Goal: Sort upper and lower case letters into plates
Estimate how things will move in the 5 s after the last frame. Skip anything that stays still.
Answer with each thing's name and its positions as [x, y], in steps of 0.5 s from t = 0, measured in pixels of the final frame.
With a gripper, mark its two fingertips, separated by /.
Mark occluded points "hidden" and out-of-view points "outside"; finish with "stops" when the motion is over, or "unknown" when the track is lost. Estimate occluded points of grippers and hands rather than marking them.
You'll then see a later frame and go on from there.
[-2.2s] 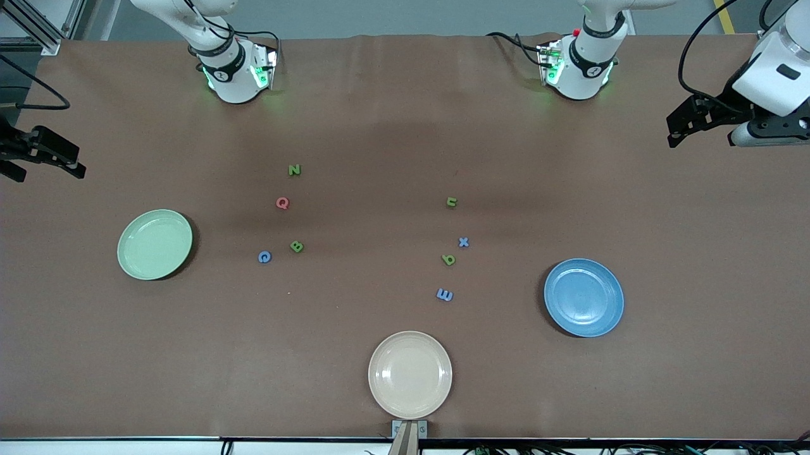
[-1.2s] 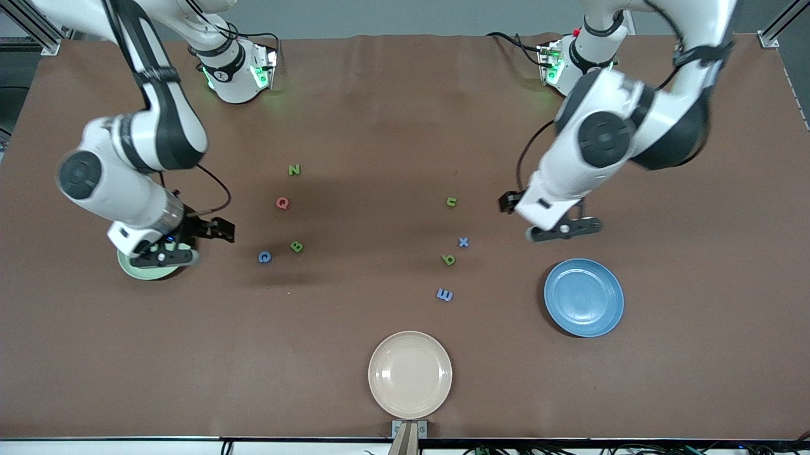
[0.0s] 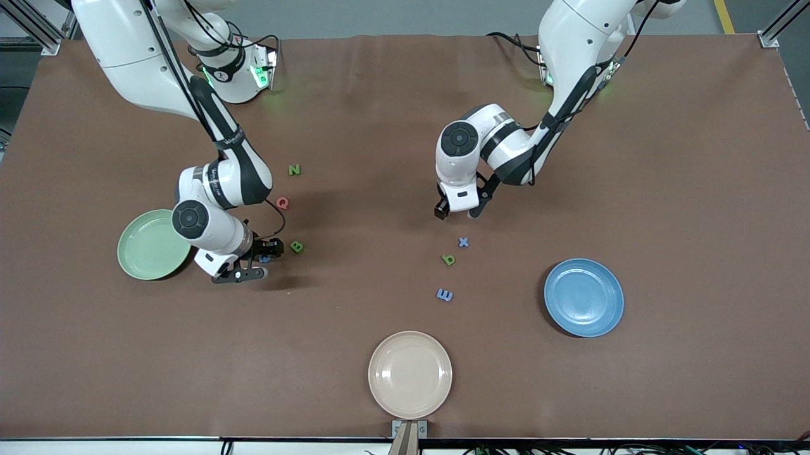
blue letter G: [265, 257] hidden hidden hidden hidden [159, 246] stops
robot's left gripper: [445, 213]/[459, 191] [449, 212]/[460, 193] [448, 210]/[455, 199] [467, 232]/[471, 224] [558, 275]/[563, 267] [571, 292]/[580, 278] [509, 277]/[532, 254] [458, 250]/[482, 235] [454, 243]/[473, 234] [458, 243]/[470, 237] [475, 257]/[483, 253]
robot's right gripper: [255, 257]/[279, 253] [253, 259]/[273, 256] [257, 261]/[268, 259] [200, 258]/[212, 255] [142, 251]/[154, 247] [148, 248]/[167, 242] [195, 245]/[227, 245] [260, 237]/[288, 250] [286, 236]/[309, 253] [296, 241]/[309, 250] [295, 244]/[304, 250]

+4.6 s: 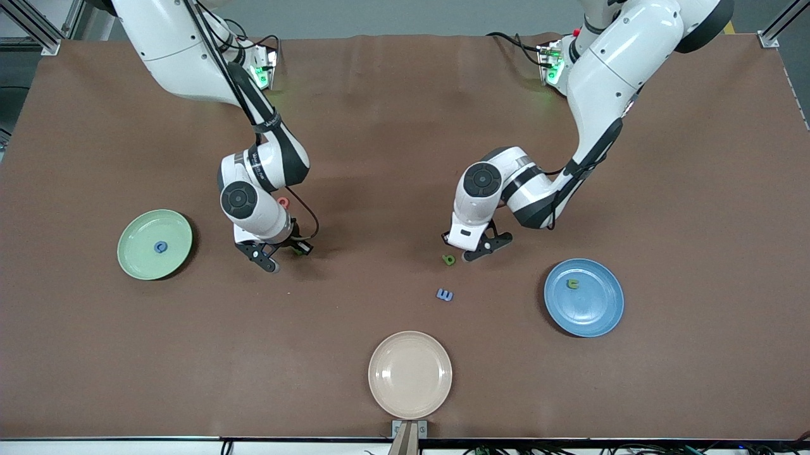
green letter B: [296, 249] hidden [181, 240] hidden hidden [175, 238] stops
robot's left gripper: [459, 243]/[469, 238] [496, 266]/[504, 262] [578, 283]/[587, 280] [569, 288]/[597, 277] [465, 268]/[494, 251] [439, 263]/[462, 246] [444, 264]/[457, 254] [447, 262]/[454, 256] [495, 284]/[503, 277] [580, 288]/[589, 282] [574, 297]/[598, 281]
robot's right gripper: [298, 242]/[307, 249] [285, 245]/[295, 252] [199, 241]/[211, 244] [158, 231]/[169, 233] [161, 233]/[189, 232] [224, 234]/[254, 218] [269, 215]/[296, 197] [269, 211]/[293, 195] [271, 210]/[289, 198] [273, 209]/[287, 200] [263, 210]/[274, 204]

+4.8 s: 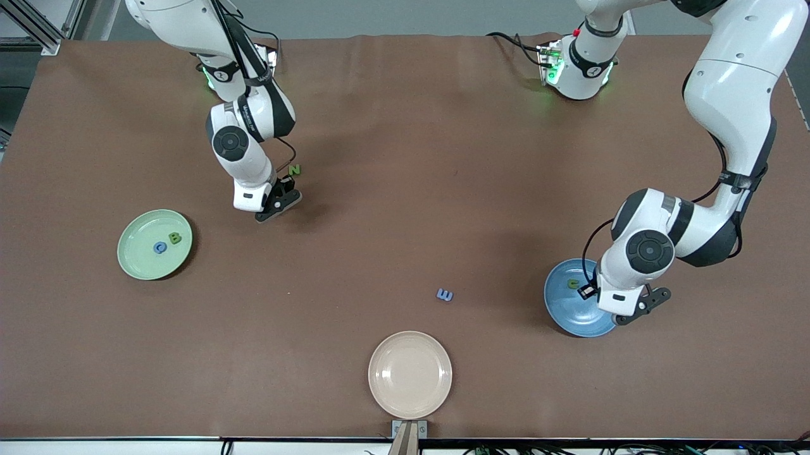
blue letter m: [444, 294] [444, 294] [444, 294] [444, 294] [444, 294] hidden hidden hidden hidden hidden [570, 293]
robot's left gripper: [590, 291]/[604, 282] [524, 299]/[550, 275] [463, 306]/[477, 276] [444, 309]/[451, 278] [442, 307]/[447, 280] [441, 301]/[445, 287] [445, 300]/[447, 290] [495, 302]/[499, 291] [557, 298]/[563, 289] [569, 302]/[582, 283] [578, 298]/[601, 266]
robot's right gripper: [275, 208]/[285, 202] [220, 220]/[231, 214] [138, 226]/[149, 219] [143, 228]/[157, 219] [161, 226]/[190, 209] [228, 192]/[260, 186] [274, 177]/[305, 176] [273, 180]/[302, 179] [281, 179]/[304, 177] [284, 175]/[306, 173] [291, 171]/[304, 170]

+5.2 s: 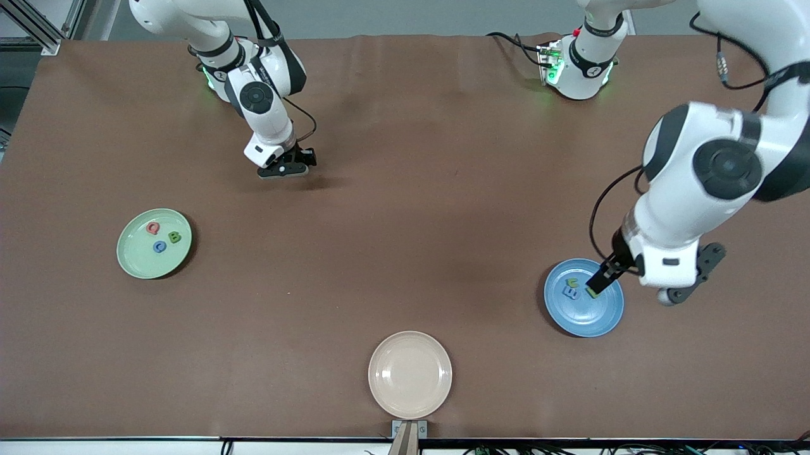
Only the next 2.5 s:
green letter N: hidden hidden [115, 216] [129, 221] [145, 227] [161, 233]
robot's left gripper: [595, 285]/[624, 255] [655, 242]/[701, 224] [703, 185]/[758, 177] [720, 158]/[777, 152] [720, 155]/[777, 150] [707, 155]/[762, 151]
robot's right gripper: [291, 172]/[304, 170] [259, 188]/[272, 187] [121, 218]/[136, 215] [136, 231]/[149, 229] [141, 232]/[164, 226] [76, 184]/[115, 180]

